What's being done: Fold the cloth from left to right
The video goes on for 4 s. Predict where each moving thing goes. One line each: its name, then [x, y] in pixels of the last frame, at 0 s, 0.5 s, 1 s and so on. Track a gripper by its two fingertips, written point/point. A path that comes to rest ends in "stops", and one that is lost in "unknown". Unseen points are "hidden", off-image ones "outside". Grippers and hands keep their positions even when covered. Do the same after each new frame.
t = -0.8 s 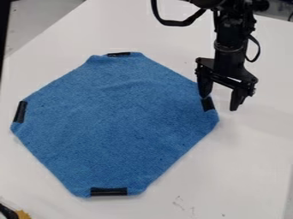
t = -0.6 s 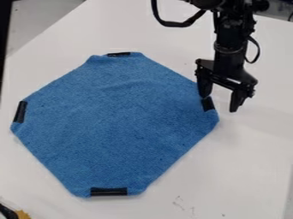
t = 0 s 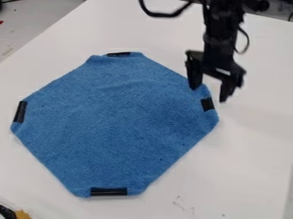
blue cloth with black tape: [114, 122] [114, 122] [114, 122] [114, 122] [114, 121] [114, 121] [117, 121] [125, 122] [133, 123]
black robot gripper: [193, 89]/[223, 102] [138, 85]/[167, 93] [72, 91]/[102, 97] [23, 100]/[54, 105] [19, 105]/[43, 108] [24, 107]/[38, 108] [43, 107]/[50, 107] [81, 102]/[88, 102] [120, 96]/[126, 97]

